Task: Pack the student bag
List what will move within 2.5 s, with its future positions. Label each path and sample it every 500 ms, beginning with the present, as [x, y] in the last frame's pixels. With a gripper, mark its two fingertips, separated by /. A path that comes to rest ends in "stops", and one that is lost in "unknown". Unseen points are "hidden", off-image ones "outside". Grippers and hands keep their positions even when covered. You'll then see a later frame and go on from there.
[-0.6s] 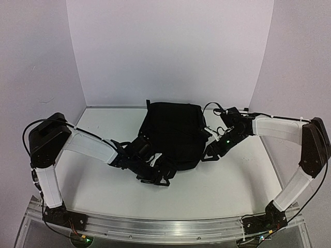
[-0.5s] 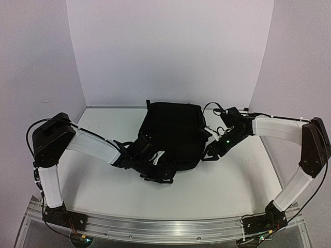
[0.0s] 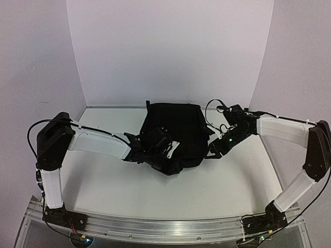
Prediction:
black backpack: [174, 136] [176, 142] [177, 147] stops
left gripper: [173, 173]/[176, 170] [160, 167]/[163, 163] [151, 164]/[153, 161] [152, 174]/[154, 171] [126, 126]/[141, 118] [99, 127]/[115, 116]
right gripper: [205, 158]/[204, 156] [204, 160]/[203, 157] [203, 166]/[202, 164] [204, 185]/[203, 183] [206, 137]/[205, 135] [225, 121]/[224, 119]

